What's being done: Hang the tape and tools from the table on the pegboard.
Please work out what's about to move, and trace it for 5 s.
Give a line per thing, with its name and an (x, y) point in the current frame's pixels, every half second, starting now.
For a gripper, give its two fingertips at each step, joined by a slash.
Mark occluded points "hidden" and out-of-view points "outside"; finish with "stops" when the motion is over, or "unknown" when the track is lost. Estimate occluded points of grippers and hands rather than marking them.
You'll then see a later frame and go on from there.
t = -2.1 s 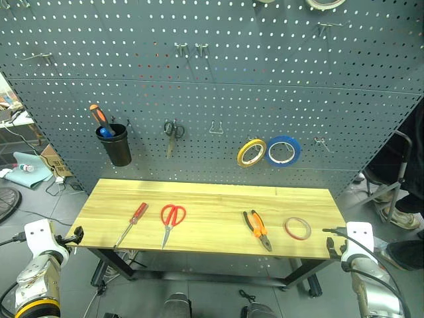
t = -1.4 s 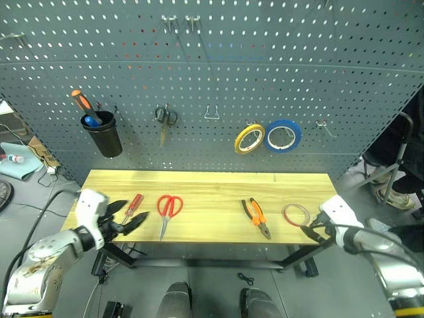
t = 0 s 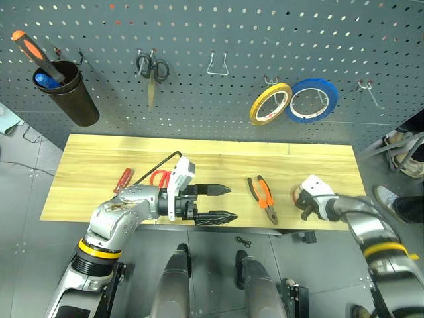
red tape roll: (306, 197) (366, 136) (358, 99) (347, 96) (361, 93) (363, 97) (362, 95) (364, 96) stops
orange-handled pliers: (263, 198) (256, 193) (258, 193) (256, 193) (264, 193) (264, 195) (250, 163) (237, 73) (229, 17) (221, 20) (220, 42)
red-handled screwdriver: (117, 193) (109, 201) (110, 197) (109, 200) (116, 190) stops
left gripper: (238, 216)/(232, 191) (270, 150)/(260, 134) (281, 138)/(269, 125) (233, 176)/(222, 160) (178, 217)/(170, 198) (179, 218)/(170, 198) (184, 203)/(174, 184) (183, 142)/(179, 132) (180, 106)/(180, 101) (179, 106)/(179, 101) (175, 130)/(167, 125)
right gripper: (296, 203)/(302, 197) (345, 149)/(352, 144) (338, 113)/(344, 111) (307, 189)/(327, 179) (252, 193)/(264, 173) (254, 193)/(258, 175) (242, 167)/(254, 154) (225, 76)/(246, 73) (213, 17)/(236, 21) (204, 21)/(227, 29) (208, 70)/(232, 66)

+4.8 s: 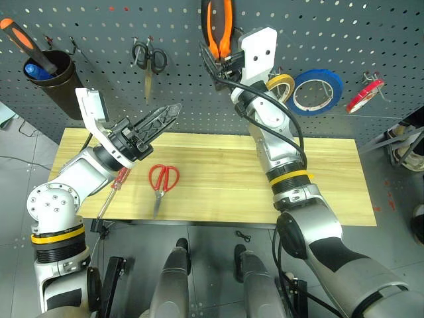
red tape roll: (365, 97) (367, 97) (367, 94) (369, 91) (367, 90) (366, 91) (365, 93) (361, 92) (357, 92) (353, 98) hidden
orange-handled pliers: (218, 41) (223, 44) (221, 40) (221, 35) (219, 34) (220, 36) (221, 37) (217, 39) (214, 40) (217, 49) (225, 74)
red-handled scissors: (162, 187) (163, 187) (162, 185) (164, 182) (168, 182) (168, 183) (168, 183) (167, 184) (166, 184) (178, 159) (157, 115)
red-handled screwdriver: (115, 189) (115, 190) (114, 188) (114, 185) (112, 186) (112, 186) (113, 186) (112, 188) (111, 188) (114, 190) (125, 197)
left gripper: (180, 109)/(180, 104) (168, 163)/(148, 158) (167, 184)/(151, 180) (168, 194)/(152, 194) (164, 192)/(155, 192) (168, 196)/(156, 195) (172, 200)/(158, 199) (171, 197)/(159, 195) (167, 197)/(160, 195) (174, 177)/(168, 175) (156, 140)/(148, 138)
right gripper: (201, 44)/(225, 53) (218, 111)/(244, 85) (222, 162)/(237, 136) (224, 194)/(233, 166) (225, 195)/(234, 168) (232, 202)/(239, 174) (238, 209)/(245, 180) (235, 206)/(242, 177) (234, 204)/(241, 176) (215, 169)/(229, 135) (201, 123)/(218, 88)

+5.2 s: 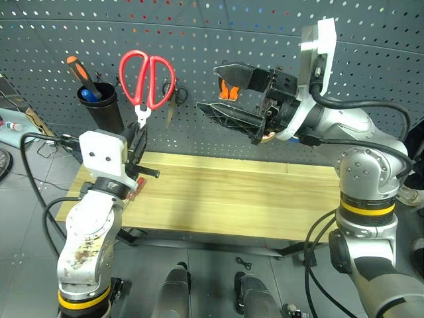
red tape roll: hidden hidden (340, 123) (339, 115) (380, 97) (370, 91) (370, 103) (369, 120) (370, 131) (366, 133) (359, 130)
orange-handled pliers: (229, 86) (226, 88) (222, 84) (218, 74) (237, 33) (225, 32) (235, 43) (244, 63) (250, 76) (250, 80) (244, 79)
red-handled scissors: (144, 96) (163, 112) (170, 113) (164, 99) (158, 60) (148, 60) (161, 67) (176, 82) (190, 93) (191, 96) (185, 97)
red-handled screwdriver: (131, 200) (129, 203) (124, 202) (119, 199) (119, 180) (118, 179) (122, 168) hidden hidden (105, 28) (104, 33)
left gripper: (146, 124)/(138, 122) (163, 134)/(156, 133) (167, 148)/(154, 146) (158, 170)/(127, 167) (134, 170)/(114, 166) (134, 168)/(123, 164) (134, 150)/(123, 146) outside outside (111, 1)/(100, 0) (110, 5)/(99, 4)
right gripper: (197, 104)/(213, 70) (201, 120)/(218, 88) (204, 143)/(220, 114) (200, 176)/(214, 148) (200, 172)/(213, 143) (205, 172)/(219, 143) (214, 173)/(227, 146) (204, 130)/(222, 105) (190, 83)/(214, 60) (186, 65)/(213, 45) (191, 74)/(218, 54)

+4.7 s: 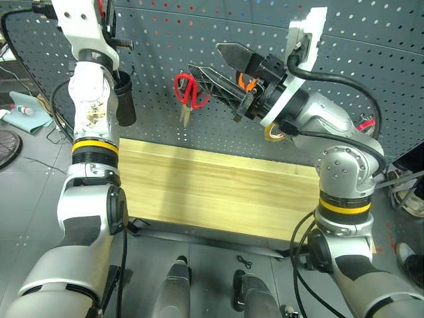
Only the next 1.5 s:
red tape roll: (362, 131) (358, 129) (360, 125) (357, 123)
orange-handled pliers: (248, 79) (242, 79) (242, 76) (240, 74)
red-handled scissors: (190, 97) (182, 97) (179, 93) (178, 92)
red-handled screwdriver: (105, 28) (103, 36) (101, 51) (114, 78)
left gripper: (111, 1)/(100, 0) (109, 8)/(99, 7) (106, 32)/(93, 31) (124, 28)/(84, 28)
right gripper: (188, 65)/(216, 45) (193, 81)/(220, 60) (191, 83)/(218, 64) (193, 90)/(218, 70)

